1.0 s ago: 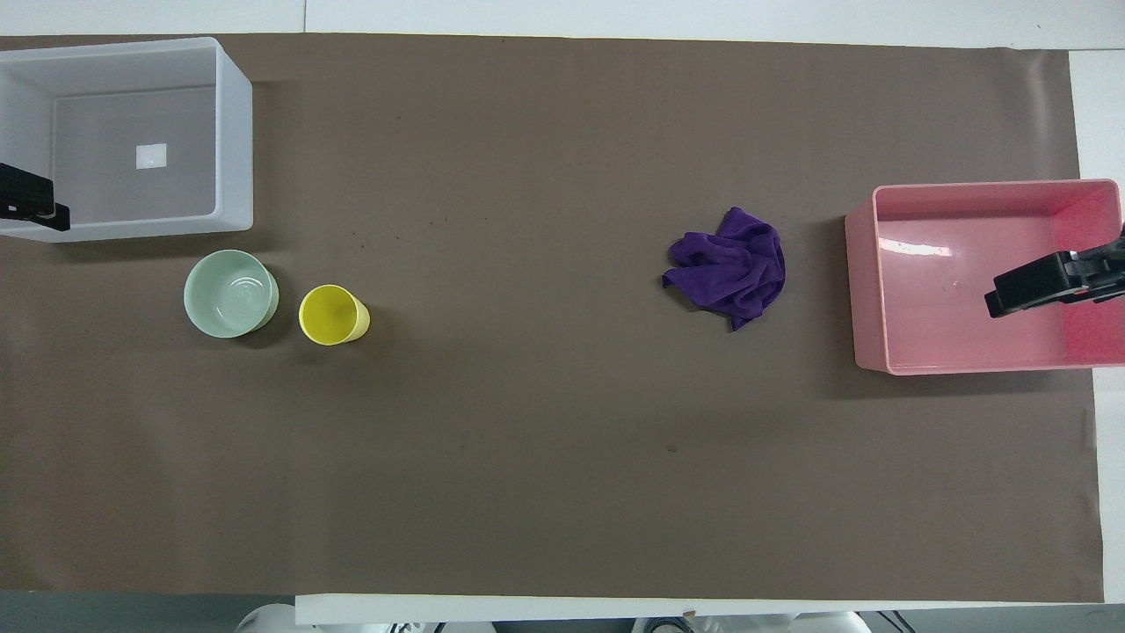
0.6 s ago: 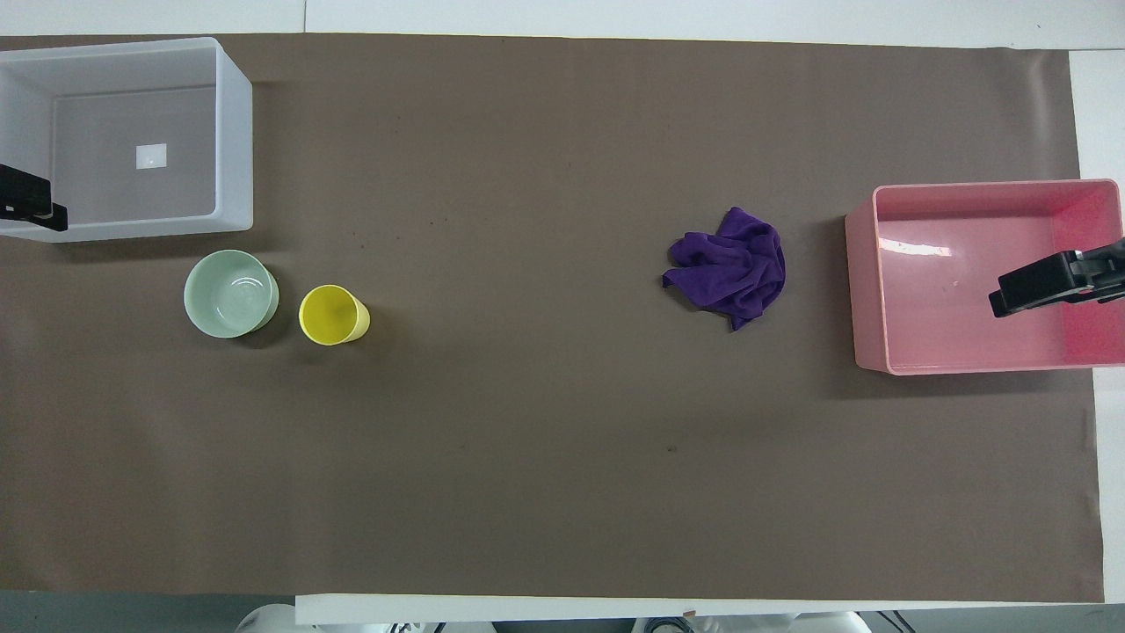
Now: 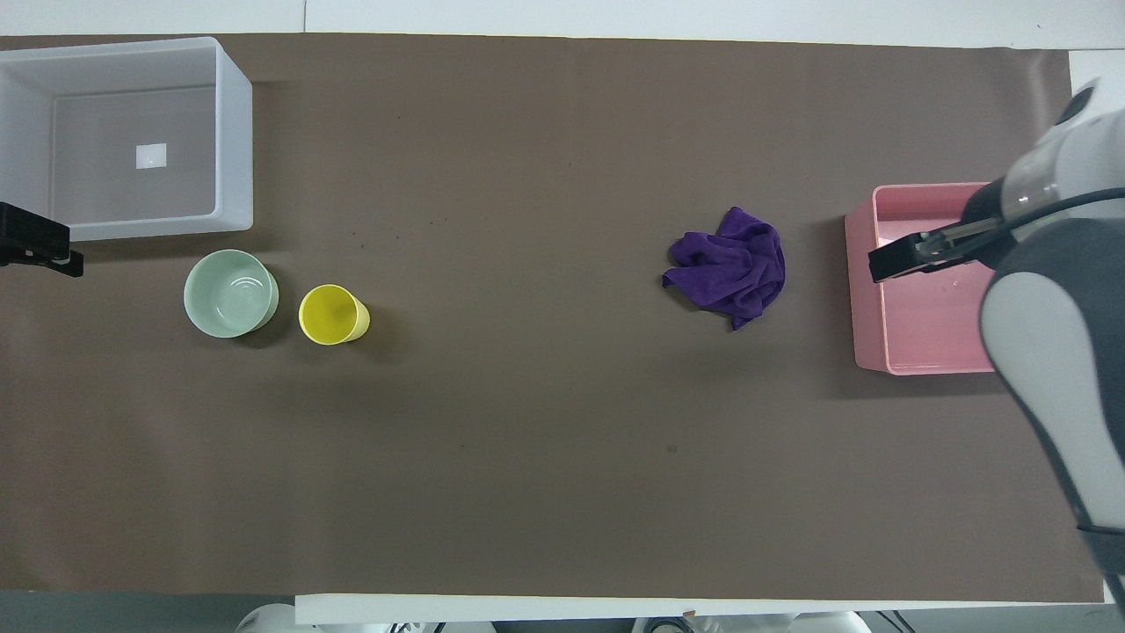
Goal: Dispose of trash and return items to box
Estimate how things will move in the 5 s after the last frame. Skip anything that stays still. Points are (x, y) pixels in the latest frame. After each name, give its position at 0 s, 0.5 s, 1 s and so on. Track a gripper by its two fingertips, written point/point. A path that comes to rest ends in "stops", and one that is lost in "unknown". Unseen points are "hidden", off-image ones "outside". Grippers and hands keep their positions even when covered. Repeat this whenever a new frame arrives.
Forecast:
pale green bowl: (230, 294) (230, 294) (230, 295) (224, 317) (217, 308) (169, 267) (119, 181) (166, 145) (171, 155) stops
purple cloth: (728, 267) (728, 267) (728, 267) (785, 265) (912, 263) (983, 287) (940, 308) stops
robot's left gripper: (71, 265)/outside (159, 332)/(82, 346) (222, 327)/(161, 342) (207, 328)/(193, 332) (184, 320)/(181, 320) (135, 296)/(132, 296) (69, 193)/(66, 194) (125, 162)/(122, 164) (149, 134)/(102, 159) (250, 248)/(179, 265) (324, 323)/(273, 335)
robot's right gripper: (961, 255)/(879, 272) (803, 253)/(739, 270) (773, 270)/(730, 281) (793, 253)/(788, 254) (922, 252)/(915, 253) (1083, 296)/(1077, 297) (1001, 305)/(976, 308) (1004, 277)/(929, 284) (996, 274)/(907, 284) (1069, 294)/(973, 306) (1066, 298)/(971, 312)

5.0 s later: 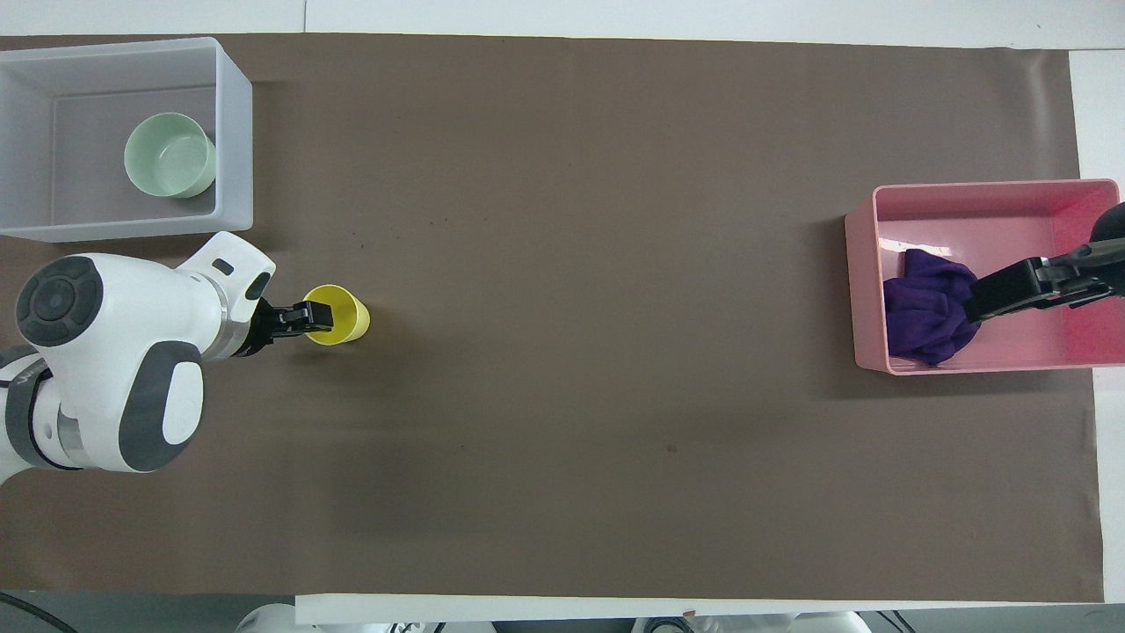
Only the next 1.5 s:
yellow cup: (334, 315) (329, 324) (186, 205) (143, 146)
robot's left gripper: (323, 320)/(268, 333) (304, 327)/(300, 327) (178, 214)/(176, 215) (103, 148)/(101, 150)

